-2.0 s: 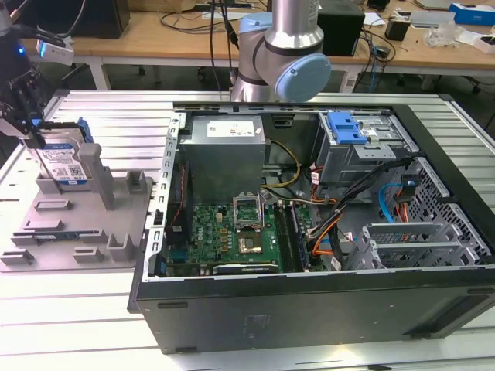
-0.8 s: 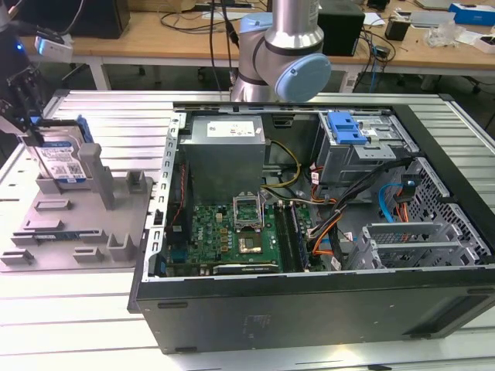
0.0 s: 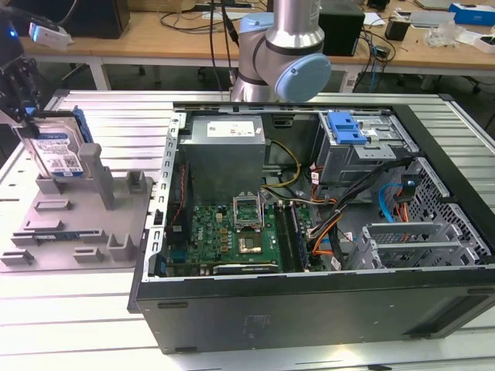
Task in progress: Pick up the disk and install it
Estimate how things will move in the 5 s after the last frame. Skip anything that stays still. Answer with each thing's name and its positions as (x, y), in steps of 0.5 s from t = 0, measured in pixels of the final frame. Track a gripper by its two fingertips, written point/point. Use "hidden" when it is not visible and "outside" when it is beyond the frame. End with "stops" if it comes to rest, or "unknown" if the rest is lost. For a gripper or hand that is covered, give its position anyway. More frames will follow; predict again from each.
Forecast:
hard disk in blue caddy: (60, 150) (56, 143) (50, 129) (42, 111) (34, 96) (27, 82) (20, 65) (15, 53) (15, 53) (22, 51) (33, 52)
gripper: (38, 133)/(32, 143) (34, 126)/(28, 136) (28, 115)/(21, 125) (14, 91)/(6, 100) (6, 76)/outside outside outside outside outside outside (1, 29)/outside

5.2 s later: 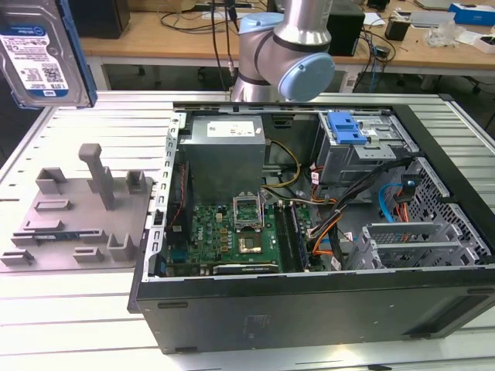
hard disk in blue caddy: (38, 53) (50, 54) (63, 56) (81, 59) (103, 62) (126, 64) (149, 66) (165, 68) (176, 69) (189, 75) (202, 82)
gripper: (6, 29)/outside (19, 31)/(10, 39) (31, 32)/(22, 41) (52, 34)/(44, 42) (74, 35)/(68, 44) (97, 37)/(92, 45) (119, 38)/(115, 47) (146, 40)/(143, 49) (153, 40)/(150, 50) (161, 45)/(158, 54) (175, 51)/(173, 61)

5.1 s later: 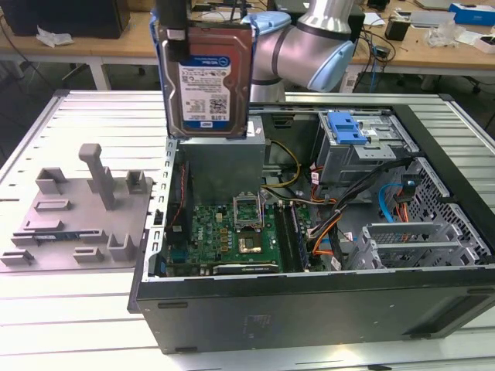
hard disk in blue caddy: (205, 83) (217, 90) (231, 97) (249, 108) (270, 118) (295, 129) (319, 140) (339, 149) (344, 150) (349, 152) (353, 153)
gripper: (178, 52)/(177, 62) (192, 58)/(191, 69) (204, 65)/(204, 77) (221, 74)/(222, 86) (248, 86)/(250, 100) (268, 94)/(272, 109) (296, 104)/(302, 120) (312, 110)/(320, 127) stops

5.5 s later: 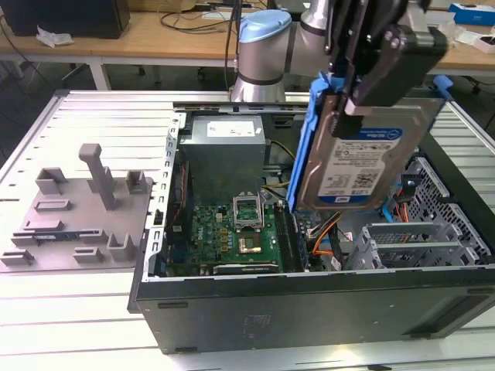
hard disk in blue caddy: (358, 155) (372, 162) (377, 164) (378, 165) (376, 165) (380, 164) (388, 163) (405, 163) (422, 164) (434, 165) (442, 167)
gripper: (328, 114)/(337, 132) (349, 124)/(359, 142) (352, 127)/(363, 146) (352, 126)/(362, 145) (352, 126)/(361, 145) (354, 125)/(364, 144) (364, 125)/(375, 144) (386, 125)/(397, 144) (403, 125)/(415, 144) (414, 127)/(427, 145) (422, 128)/(435, 147)

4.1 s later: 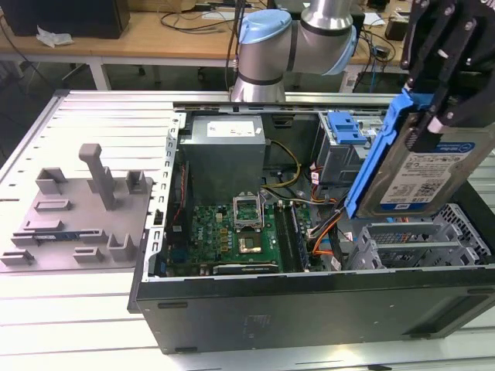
hard disk in blue caddy: (425, 164) (436, 166) (443, 167) (448, 169) (449, 170) (450, 171) (450, 172) (451, 172) (453, 172) stops
gripper: (406, 125)/(418, 144) (416, 127)/(429, 146) (423, 129)/(436, 147) (430, 130)/(442, 148) (432, 132)/(444, 151) (430, 133)/(443, 151) (430, 134)/(443, 152) (430, 134)/(443, 152) (433, 134)/(447, 152) (435, 135)/(450, 153) (440, 135)/(455, 153)

